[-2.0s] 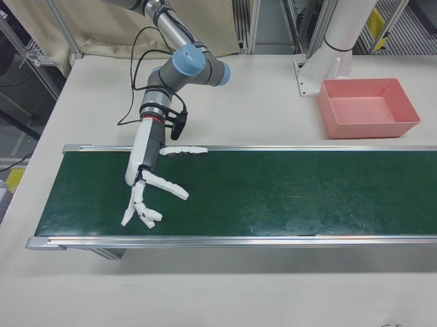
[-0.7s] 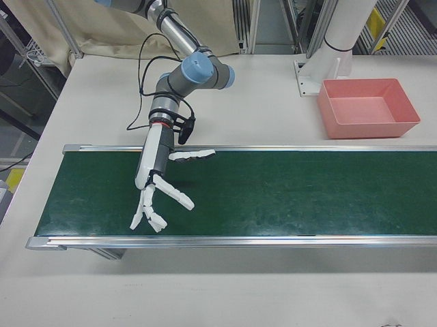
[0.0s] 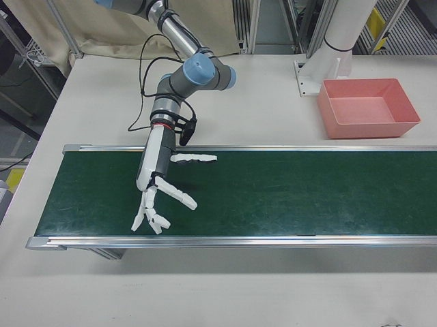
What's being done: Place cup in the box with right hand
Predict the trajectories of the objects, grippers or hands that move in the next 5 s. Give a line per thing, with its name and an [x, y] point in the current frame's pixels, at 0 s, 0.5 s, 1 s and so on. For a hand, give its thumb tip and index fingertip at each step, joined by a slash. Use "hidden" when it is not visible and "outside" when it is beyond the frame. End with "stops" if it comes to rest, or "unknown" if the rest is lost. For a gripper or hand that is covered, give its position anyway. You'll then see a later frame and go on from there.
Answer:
blue plastic cup: hidden hidden hidden hidden hidden hidden hidden hidden [429, 195] [410, 194] [391, 192]
five-fingered robot hand: [216, 158]/[196, 207] [223, 162]/[203, 210] [230, 165]/[210, 214] [231, 167]/[213, 214] [233, 168]/[214, 214] stops

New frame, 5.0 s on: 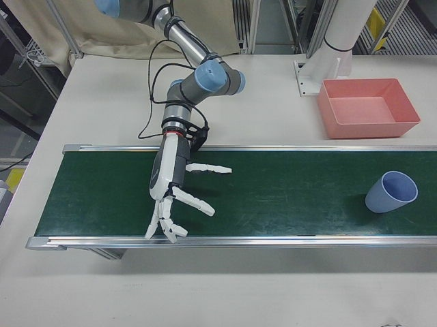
blue plastic cup: [391, 192] [365, 192] [339, 192] [312, 191] [286, 191] [261, 192] [234, 192] [211, 191] [196, 187] [198, 172] [266, 114]
five-fingered robot hand: [231, 170]/[213, 214] [231, 168]/[213, 213] [231, 167]/[212, 213] [231, 168]/[212, 213] [230, 169]/[212, 214] [229, 170]/[211, 214] [228, 170]/[209, 213] [224, 169]/[203, 212] [211, 166]/[186, 206] [214, 151]/[187, 188] [277, 88]/[267, 123]

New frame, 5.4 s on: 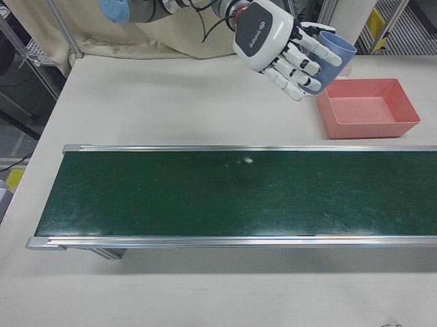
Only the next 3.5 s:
blue plastic cup: [327, 62] [361, 64] [368, 74] [371, 86] [368, 105] [365, 118] [367, 120] [369, 122]
five-fingered robot hand: [335, 31]/[339, 63] [368, 37]/[378, 66] [374, 50]/[386, 77] [376, 65]/[387, 90] [384, 64]/[388, 92] [376, 63]/[375, 96] [336, 67]/[336, 110] [298, 70]/[299, 123]

